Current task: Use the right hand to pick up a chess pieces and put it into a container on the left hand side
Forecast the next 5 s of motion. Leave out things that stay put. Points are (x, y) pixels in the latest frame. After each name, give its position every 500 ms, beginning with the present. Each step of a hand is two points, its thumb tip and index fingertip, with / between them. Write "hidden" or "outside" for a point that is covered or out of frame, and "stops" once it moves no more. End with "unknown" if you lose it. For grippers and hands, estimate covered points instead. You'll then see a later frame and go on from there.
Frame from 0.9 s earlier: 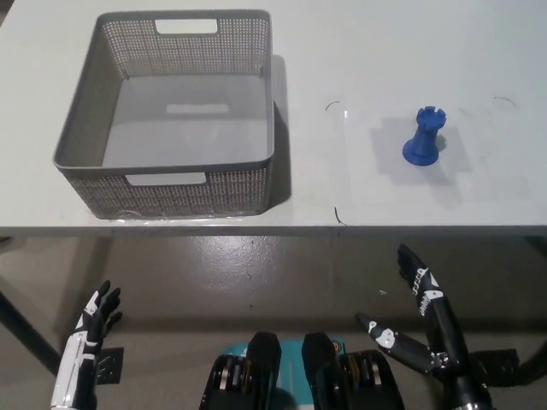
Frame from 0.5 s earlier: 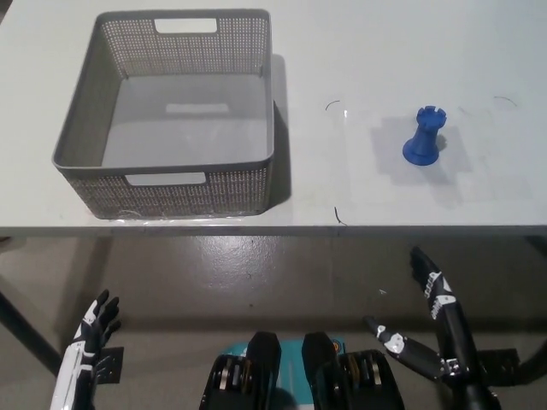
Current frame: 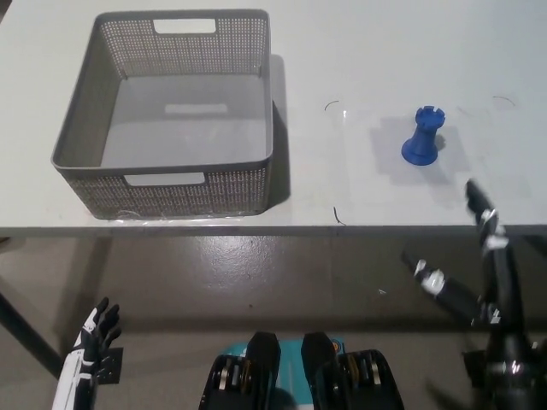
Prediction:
left robot hand: (106, 299)/(117, 306) (105, 310)/(115, 317) (98, 303)/(109, 310) (95, 306)/(106, 312) (112, 314)/(123, 322) (129, 321)/(138, 330) (132, 318)/(141, 326) (132, 316)/(141, 324) (132, 316)/(141, 324) (127, 315)/(136, 323) (121, 308)/(131, 316)
right robot hand: (404, 255)/(470, 182) (437, 178)/(506, 118) (429, 159)/(485, 98) (419, 133)/(467, 78) (416, 130)/(461, 81) (414, 116)/(457, 72) (409, 98)/(450, 59) (408, 112)/(446, 77) (423, 120)/(451, 95) (411, 110)/(442, 92) (415, 110)/(433, 92)

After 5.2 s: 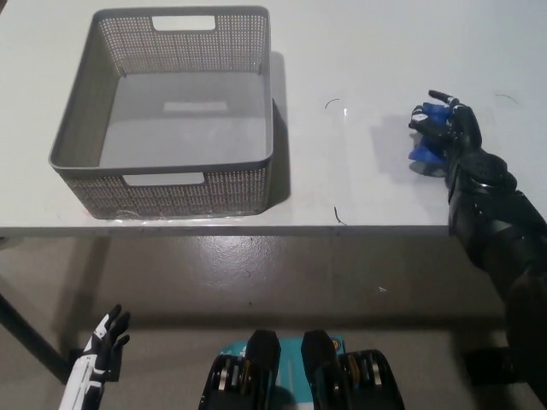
blue rook chess piece: (432, 136) (395, 67) (310, 19) (208, 51) (175, 105) (174, 179) stops
left robot hand: (119, 306)/(129, 313) (117, 304)/(127, 311) (121, 310)/(129, 316) (134, 319)/(138, 324) (147, 321)/(148, 326) (155, 320)/(154, 326) (149, 313)/(153, 320) (144, 312)/(152, 320) (141, 313)/(150, 321) (126, 313)/(135, 321) (124, 303)/(135, 311)
right robot hand: (416, 109)/(430, 92) (382, 51)/(385, 44) (291, 2)/(293, 0) (182, 21)/(181, 4) (155, 58)/(166, 17) (170, 95)/(210, 35) (195, 38)/(246, 0) (264, 47)/(329, 15) (350, 185)/(402, 102) (371, 313)/(419, 247) (375, 359)/(424, 298)

